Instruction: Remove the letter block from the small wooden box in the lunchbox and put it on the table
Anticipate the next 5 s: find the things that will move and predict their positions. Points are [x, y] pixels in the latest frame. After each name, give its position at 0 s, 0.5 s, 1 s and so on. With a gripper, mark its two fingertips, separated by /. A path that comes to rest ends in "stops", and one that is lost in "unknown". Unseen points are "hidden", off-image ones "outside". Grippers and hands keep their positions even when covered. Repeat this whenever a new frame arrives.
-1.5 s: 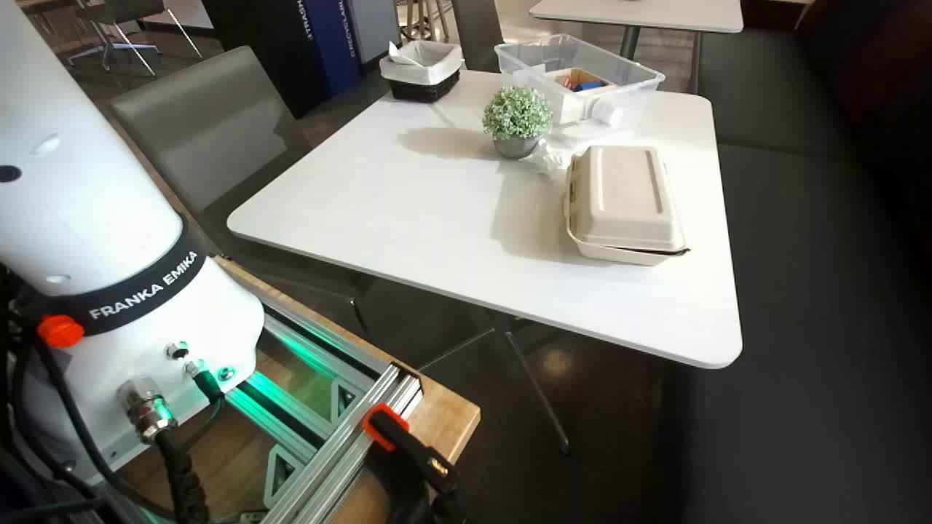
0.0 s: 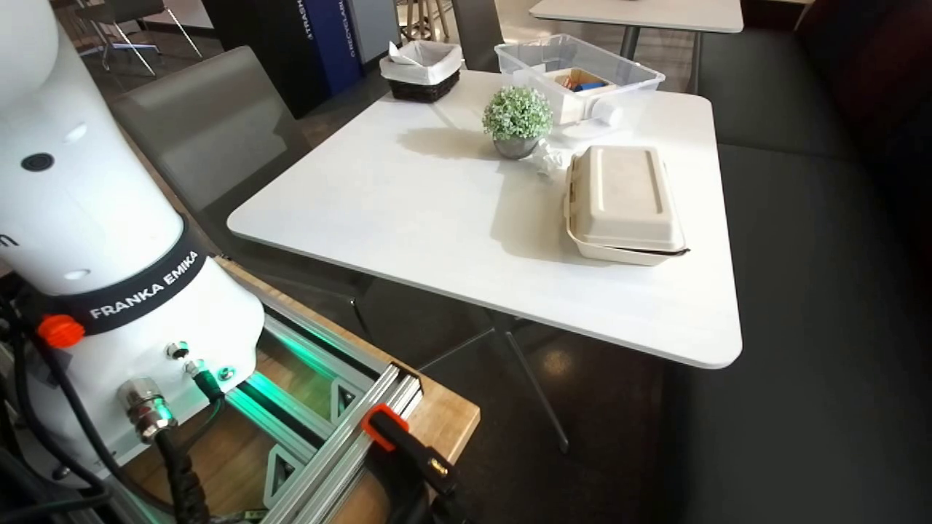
gripper: outside outside outside outside outside outside [579, 11]/[539, 16] [595, 38]/[556, 43] [590, 53]/[552, 56] [588, 65]/[551, 68] [577, 79]/[544, 80]

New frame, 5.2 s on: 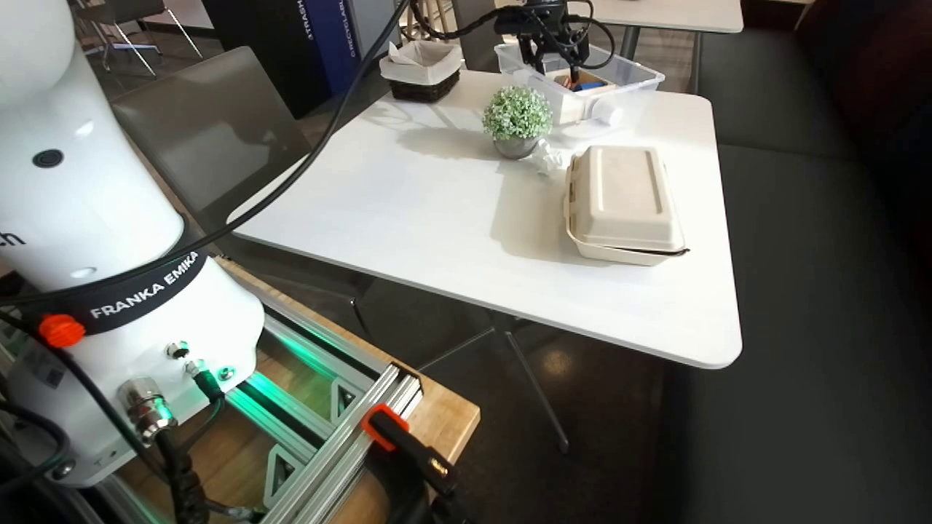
small pale letter block: [562, 83] [563, 80] [563, 76] [551, 75] [515, 76] [478, 77] [436, 92] [420, 111] [428, 114] stops
gripper: [575, 80]/[544, 81] [574, 82]/[550, 82] [571, 84]/[557, 84] [581, 57]/[567, 58] [572, 32]/[555, 36] [508, 51]/[491, 53] [440, 97]/[422, 96] [427, 116]/[411, 116] [436, 115]/[421, 116] [442, 115]/[427, 116] [465, 77]/[427, 80]

